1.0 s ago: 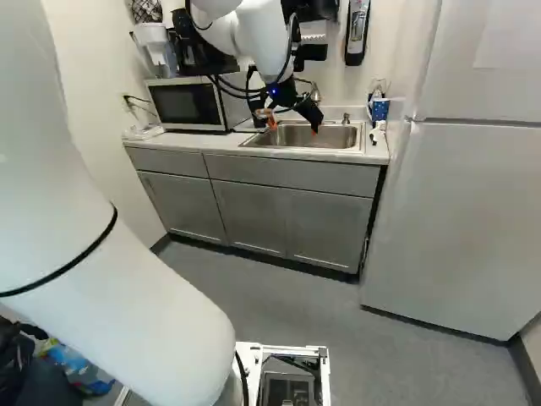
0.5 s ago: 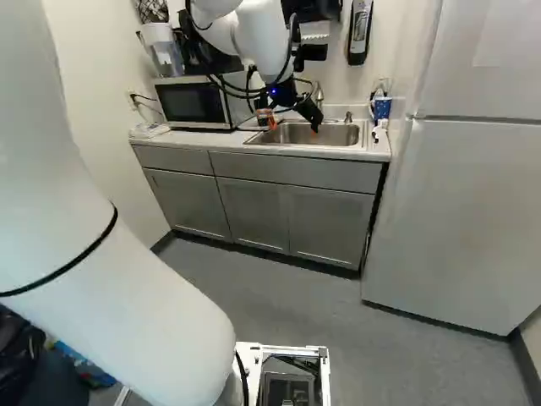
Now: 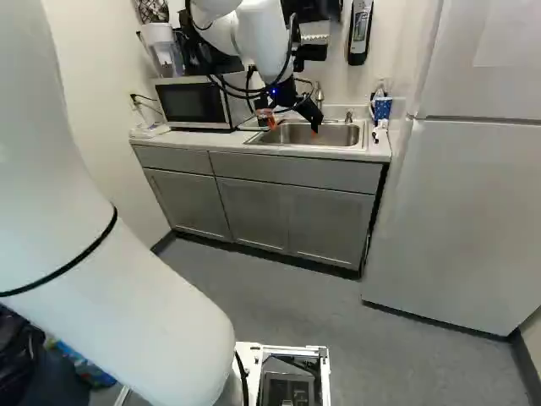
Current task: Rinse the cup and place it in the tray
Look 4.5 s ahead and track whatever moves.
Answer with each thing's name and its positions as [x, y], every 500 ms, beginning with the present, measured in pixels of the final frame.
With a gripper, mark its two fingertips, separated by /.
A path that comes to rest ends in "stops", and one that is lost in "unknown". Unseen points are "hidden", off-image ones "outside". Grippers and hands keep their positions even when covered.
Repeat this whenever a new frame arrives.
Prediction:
black two-finger gripper: [274, 129]/[314, 134] [273, 130]/[313, 136] [271, 136]/[309, 142] [266, 145]/[304, 151] [260, 154]/[298, 160] [253, 165]/[291, 171] [245, 174]/[283, 180] [238, 183]/[275, 189] [234, 189]/[271, 195] [233, 191]/[270, 197]

